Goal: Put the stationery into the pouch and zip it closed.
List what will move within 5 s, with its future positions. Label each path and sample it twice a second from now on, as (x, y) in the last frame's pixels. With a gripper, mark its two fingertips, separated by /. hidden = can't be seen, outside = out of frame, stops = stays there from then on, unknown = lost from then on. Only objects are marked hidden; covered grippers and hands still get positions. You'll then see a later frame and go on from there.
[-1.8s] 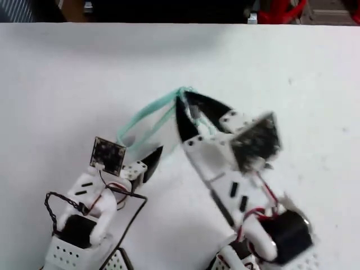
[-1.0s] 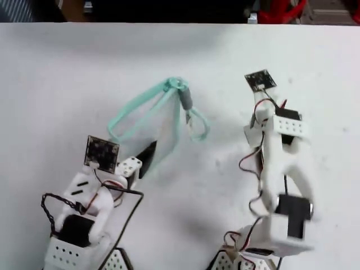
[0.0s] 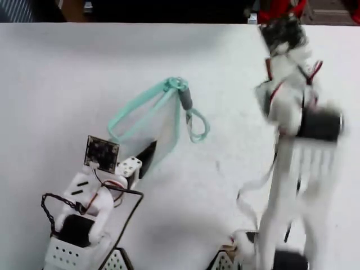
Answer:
translucent zip pouch with teal trim: (148, 124) (148, 124) (148, 124) (148, 124) (147, 123) (145, 123) (143, 123) (143, 120) stops
dark pen with red ends: (274, 98) (207, 78) (154, 62) hidden hidden hidden hidden hidden hidden hidden hidden
left gripper: (129, 136)/(157, 141) (129, 136)/(157, 141) (129, 136)/(157, 141) (129, 136)/(157, 140) (129, 136)/(155, 140) (130, 136)/(154, 139) (130, 136)/(152, 138) (132, 135)/(149, 138) (135, 134)/(146, 137) stops
right gripper: (267, 96)/(276, 92) (203, 67)/(213, 63) (147, 54)/(160, 48) (137, 93)/(154, 82) (172, 87)/(180, 84) (175, 85)/(181, 83) (171, 83)/(176, 81) (152, 121)/(157, 118) (127, 167)/(131, 163) (117, 200)/(120, 195) (145, 190)/(153, 167)

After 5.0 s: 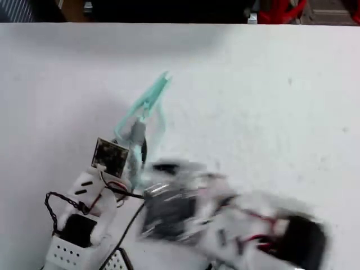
left gripper: (135, 133)/(145, 136) (135, 133)/(145, 136) (135, 133)/(145, 136) (135, 133)/(145, 136) (133, 132)/(142, 135) (128, 134)/(144, 135) (124, 135)/(147, 134) (124, 135)/(147, 134) (124, 135)/(146, 134) (125, 135)/(147, 135) (127, 135)/(151, 139)
right gripper: (145, 190)/(153, 167) (145, 163)/(157, 142) (145, 136)/(162, 117) (141, 122)/(167, 100) (144, 122)/(154, 113) (143, 135)/(148, 130) (140, 152)/(145, 148) (137, 177)/(141, 170) (138, 206)/(138, 186) (139, 195)/(144, 160) (140, 137)/(158, 92)

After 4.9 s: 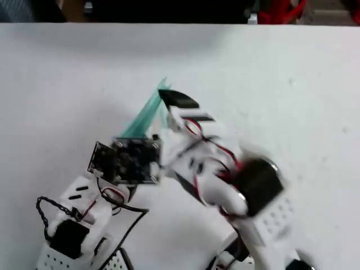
translucent zip pouch with teal trim: (146, 122) (146, 127) (146, 131) (147, 135) (150, 135) (154, 135) (156, 143) (157, 153) (158, 154) (163, 133) (180, 117)
left gripper: (127, 135)/(151, 138) (126, 137)/(153, 143) (125, 138)/(154, 149) (123, 138)/(154, 151) (117, 131)/(147, 140) (111, 123)/(139, 129) (104, 118)/(121, 122) (95, 115)/(102, 117) (87, 118)/(98, 119) (91, 131)/(122, 130) (78, 127)/(108, 121)
right gripper: (141, 137)/(158, 90) (140, 136)/(156, 100) (139, 136)/(154, 110) (139, 135)/(152, 118) (140, 134)/(149, 122) (140, 133)/(146, 126) (144, 140)/(148, 134) (149, 150)/(153, 144) (156, 154)/(159, 149) (152, 116)/(158, 111) (194, 94)/(200, 91)

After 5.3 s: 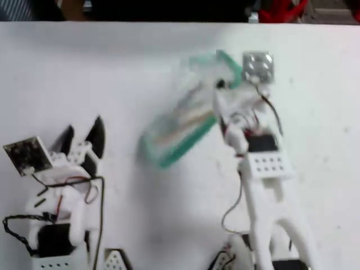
translucent zip pouch with teal trim: (190, 107) (183, 132) (175, 157) (170, 172) stops
dark pen with red ends: (182, 105) (175, 121) (169, 137) (165, 146) stops
left gripper: (71, 125)/(100, 116) (76, 124)/(102, 118) (81, 123)/(105, 119) (73, 132)/(90, 130) (43, 156)/(48, 156) (45, 190)/(49, 190) (69, 141)/(75, 141) (96, 158)/(101, 160) (106, 169)/(111, 172) (110, 174)/(115, 177) (110, 174)/(115, 177)
right gripper: (219, 81)/(226, 79) (223, 109)/(233, 101) (226, 137)/(240, 123) (234, 146)/(248, 133) (250, 127)/(258, 127) (262, 191)/(274, 185) (230, 145)/(239, 142) (208, 156)/(217, 154) (226, 163)/(233, 164) (218, 176)/(226, 175) (213, 185)/(222, 183)

